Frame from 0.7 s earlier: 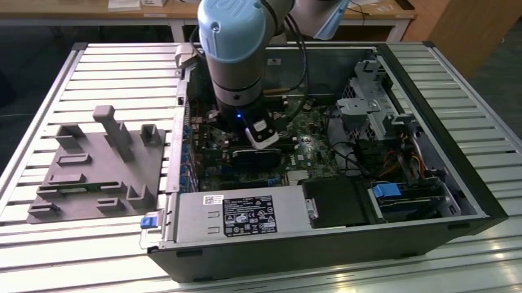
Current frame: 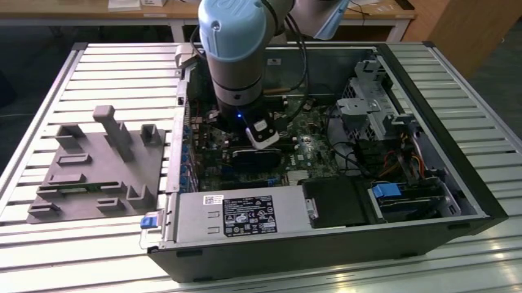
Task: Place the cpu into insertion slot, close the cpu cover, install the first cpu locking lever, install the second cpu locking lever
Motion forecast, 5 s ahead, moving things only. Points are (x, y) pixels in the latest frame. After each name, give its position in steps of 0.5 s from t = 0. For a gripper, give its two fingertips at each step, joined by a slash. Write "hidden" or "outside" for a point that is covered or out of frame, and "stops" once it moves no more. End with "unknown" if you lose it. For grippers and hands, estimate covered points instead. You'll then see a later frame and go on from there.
gripper: (245, 137)/(244, 137) (245, 137)/(244, 137) (245, 136)/(244, 136) (245, 134)/(245, 134) (245, 132)/(245, 132) (247, 132)/(247, 132) (254, 131)/(254, 131) (261, 131)/(261, 131) (266, 131)/(265, 131) stops

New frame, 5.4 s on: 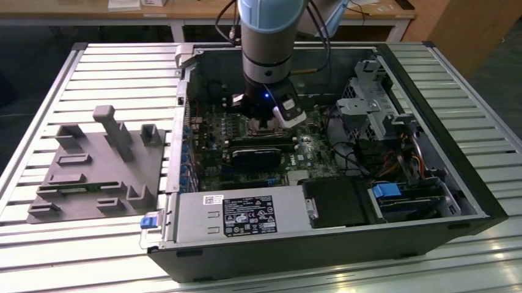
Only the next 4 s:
gripper: (265, 124)/(264, 124) (265, 122)/(264, 122) (267, 122)/(266, 122) (267, 122)/(267, 122) (267, 119)/(267, 119) (268, 116)/(267, 116) stops

